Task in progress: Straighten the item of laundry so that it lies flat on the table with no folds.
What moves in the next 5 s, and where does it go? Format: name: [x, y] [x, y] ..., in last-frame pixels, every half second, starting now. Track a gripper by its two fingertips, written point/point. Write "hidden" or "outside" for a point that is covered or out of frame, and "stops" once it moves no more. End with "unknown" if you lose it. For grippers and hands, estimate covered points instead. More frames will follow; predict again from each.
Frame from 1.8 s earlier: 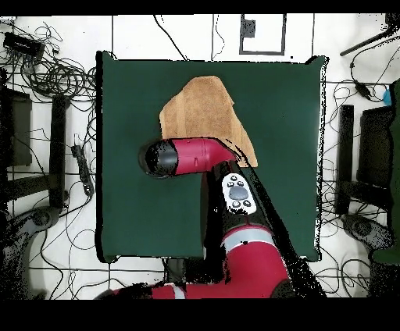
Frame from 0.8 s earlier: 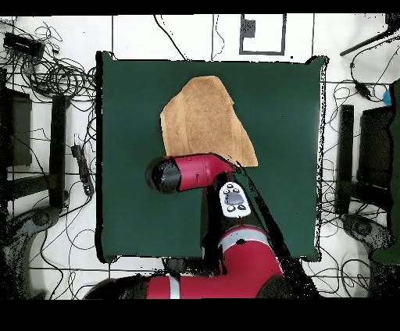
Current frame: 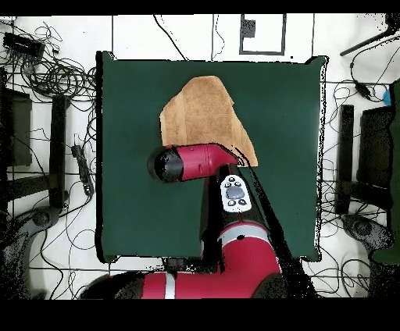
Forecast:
tan towel: [206, 126] [206, 126] [206, 126] [206, 126] [206, 126] [206, 127] [205, 127] [203, 129] [201, 132] [198, 136] [194, 142]
gripper: [175, 153]/[186, 154] [175, 151]/[187, 151] [176, 149]/[187, 150] [179, 149]/[191, 150] [181, 152]/[188, 153] [185, 152]/[185, 152] [185, 152]/[185, 152] [183, 153]/[183, 153] [180, 160]/[180, 160] [178, 162]/[178, 162] [173, 168]/[173, 168]

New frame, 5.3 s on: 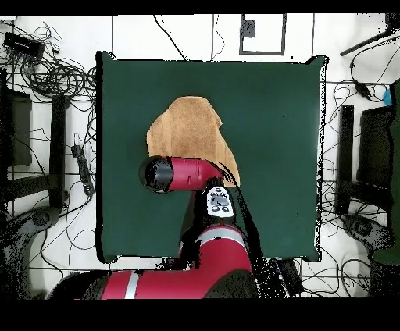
tan towel: [191, 147] [184, 156] [178, 164] stops
gripper: [170, 171]/[170, 171] [162, 179]/[162, 179] [156, 187]/[156, 187] [154, 188]/[155, 188] [150, 185]/[161, 188] [151, 183]/[163, 186] [157, 184]/[169, 188] [160, 170]/[173, 174] [162, 164]/[175, 169] [173, 160]/[186, 165] [180, 155]/[193, 161]

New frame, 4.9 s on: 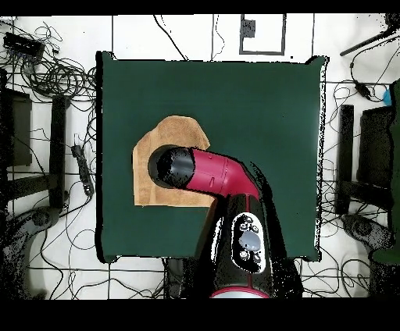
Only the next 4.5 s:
gripper: [180, 156]/[192, 161] [185, 150]/[198, 155] [191, 144]/[204, 149] [195, 135]/[208, 140] [193, 124]/[207, 128] [199, 117]/[213, 121] [202, 117]/[215, 120] [201, 122]/[214, 125] stops

